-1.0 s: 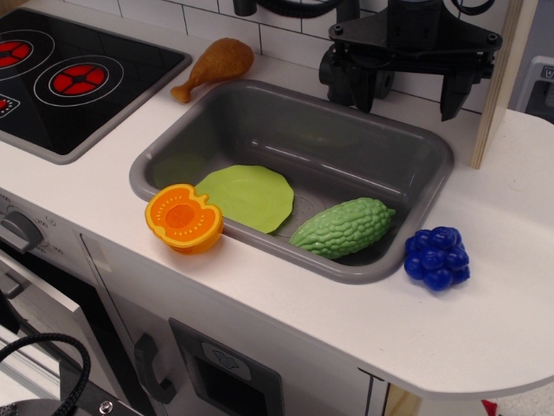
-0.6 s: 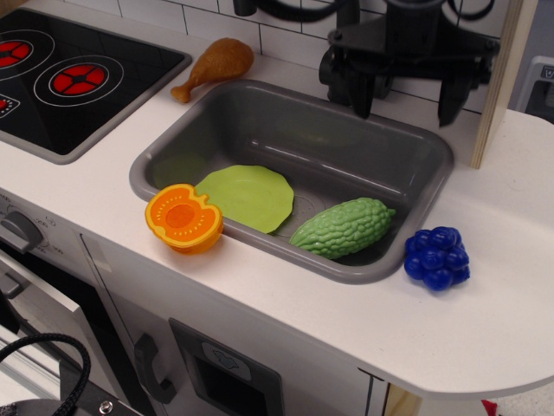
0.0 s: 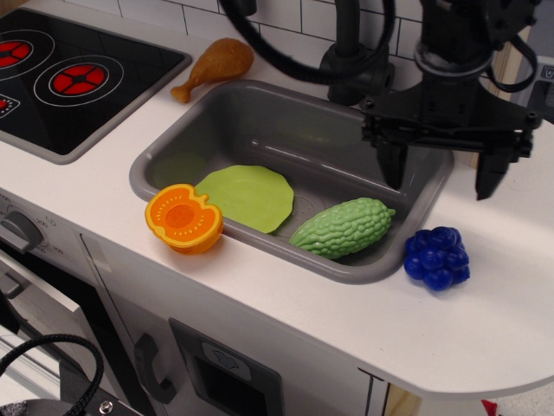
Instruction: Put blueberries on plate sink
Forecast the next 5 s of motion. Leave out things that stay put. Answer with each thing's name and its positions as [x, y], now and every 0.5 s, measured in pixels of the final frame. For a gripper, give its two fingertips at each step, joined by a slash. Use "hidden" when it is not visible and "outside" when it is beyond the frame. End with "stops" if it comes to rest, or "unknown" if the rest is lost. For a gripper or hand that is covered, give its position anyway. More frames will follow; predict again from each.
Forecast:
blue toy blueberry cluster: [437, 257] [437, 257] [437, 257] [437, 257] [439, 257] [423, 239] [357, 176] [293, 164] [229, 152] [228, 174] [226, 196]
black robot gripper: [395, 189]/[482, 199] [419, 225]/[512, 238] [410, 242]/[500, 255] [399, 258]/[484, 271] [402, 264]/[475, 276] [385, 247]/[463, 257] [322, 185]/[395, 186] [261, 173]/[326, 175] [200, 161]/[258, 165] [196, 183]/[258, 188] [192, 205]/[257, 212]

